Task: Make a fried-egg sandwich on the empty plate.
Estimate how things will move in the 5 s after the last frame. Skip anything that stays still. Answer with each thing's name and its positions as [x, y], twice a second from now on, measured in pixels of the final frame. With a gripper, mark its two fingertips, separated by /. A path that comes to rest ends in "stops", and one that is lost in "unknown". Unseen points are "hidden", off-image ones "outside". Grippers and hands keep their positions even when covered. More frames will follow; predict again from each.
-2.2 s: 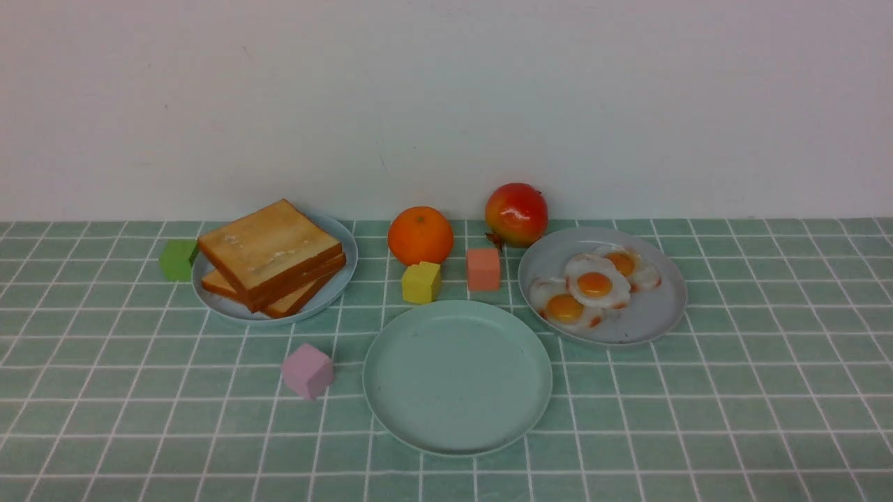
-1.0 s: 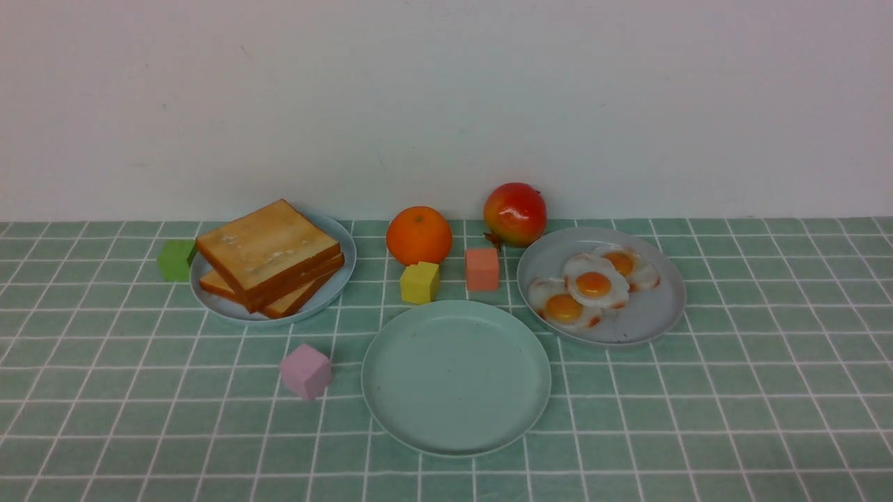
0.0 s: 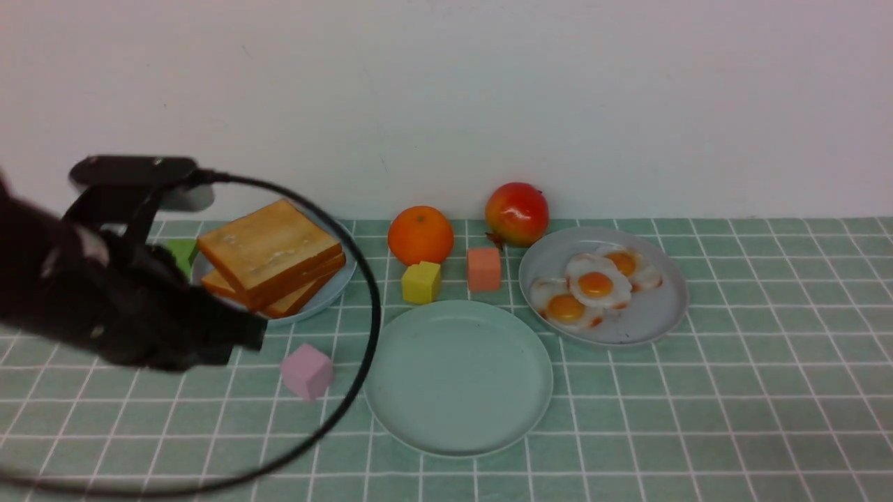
toast slice: [271, 247] [271, 247] [271, 247] [270, 246] [282, 254] [355, 302] [427, 351] [449, 380] [454, 388] stops
robot's left gripper: [224, 352]/[224, 352] [294, 231]/[295, 231] [312, 227]/[331, 244] [317, 234]/[340, 252] [317, 224]/[326, 232] [438, 279]/[449, 289] [512, 354]/[520, 366] [517, 365]/[528, 381] [511, 294]/[541, 322] [350, 271]/[350, 271] [226, 338]/[226, 338]
robot's right gripper: outside outside outside outside outside outside outside outside outside [759, 294]/[766, 293] [646, 272]/[671, 285]

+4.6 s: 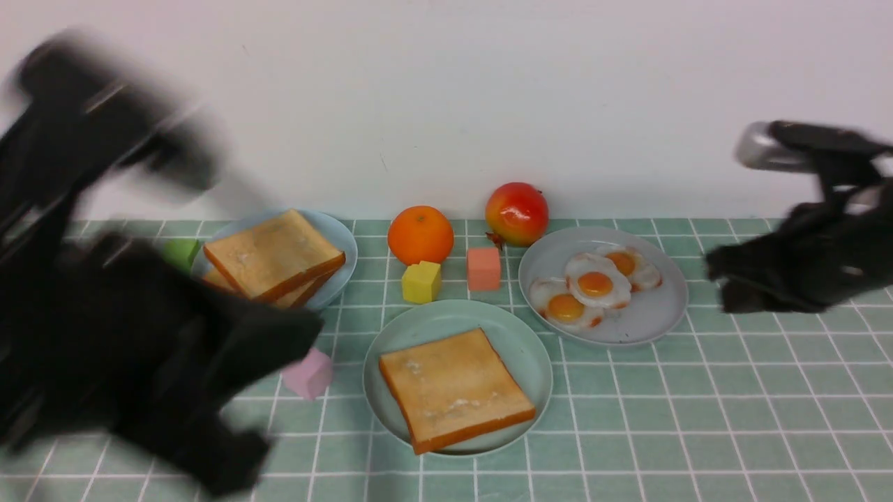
fried egg: [597, 282] [597, 282] [593, 280] [586, 276] [585, 276] [584, 276] [580, 275] [579, 271] [606, 250] [532, 304] [455, 361]
fried egg: [625, 268] [625, 268] [620, 265] [611, 261] [610, 260] [610, 259] [610, 259] [609, 260] [607, 262] hidden [606, 264]
robot's left gripper: [303, 328]/[303, 328] [229, 338]/[229, 338] [236, 332]/[236, 332] [236, 329]/[236, 329] [237, 322]/[237, 322] [237, 319]/[237, 319] [237, 322]/[237, 322] [235, 332]/[236, 332] [233, 332]/[234, 333] [209, 350]/[210, 351] [207, 348]/[209, 350]
robot's right gripper: [721, 301]/[728, 301] [630, 273]/[658, 291] [613, 278]/[642, 299] [601, 273]/[627, 295] [602, 262]/[627, 282] [589, 277]/[614, 296] [602, 284]/[613, 292] [602, 282]/[610, 287] [643, 238]/[648, 240] [578, 279]/[583, 282] [472, 354]/[477, 357]

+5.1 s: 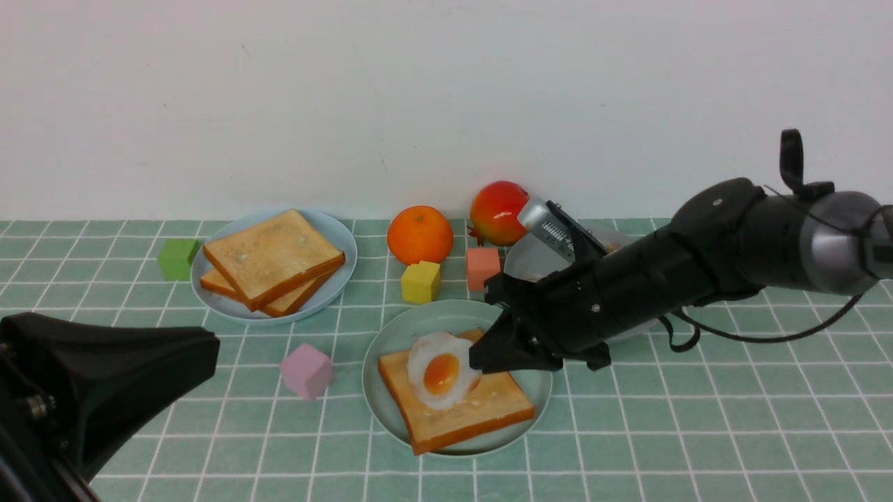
toast slice: [274, 258] [274, 258] [274, 258] [274, 258] [270, 254] [265, 248] [310, 273] [431, 347] [455, 370] stops
fried egg: [444, 370] [455, 392] [455, 392] [455, 392] [455, 392] [455, 392] [455, 392] [455, 392] hidden hidden hidden
robot's left gripper: [207, 348]/[209, 350] [205, 374]/[209, 378] [302, 340]/[302, 340] [270, 260]/[274, 262] [276, 262]/[300, 284] [282, 271]/[292, 282] [331, 223]/[338, 229] [460, 374]/[463, 382] [464, 396]/[467, 403] [462, 378]/[480, 420] [425, 230]/[438, 241]
robot's right gripper: [471, 360]/[477, 363] [520, 343]/[549, 354] [797, 257]/[799, 257] outside outside outside outside outside stops

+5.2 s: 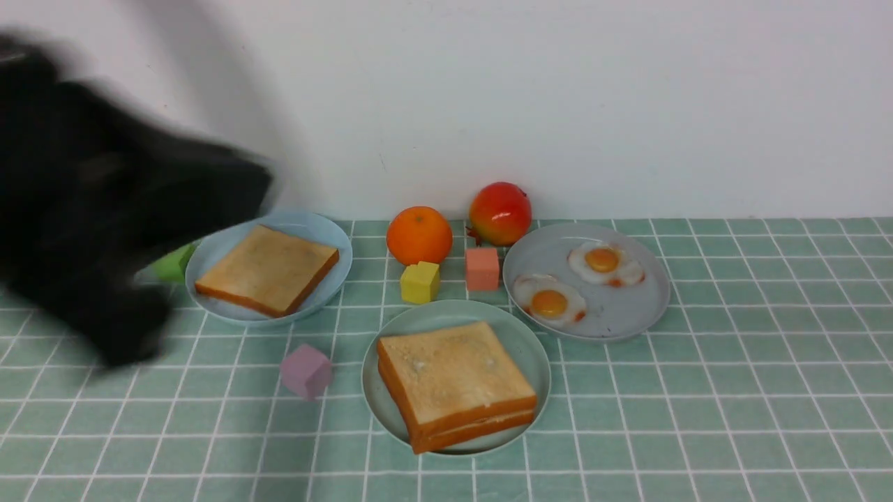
robot's left gripper: [256, 190]/[256, 190] outside outside outside outside outside outside outside stops

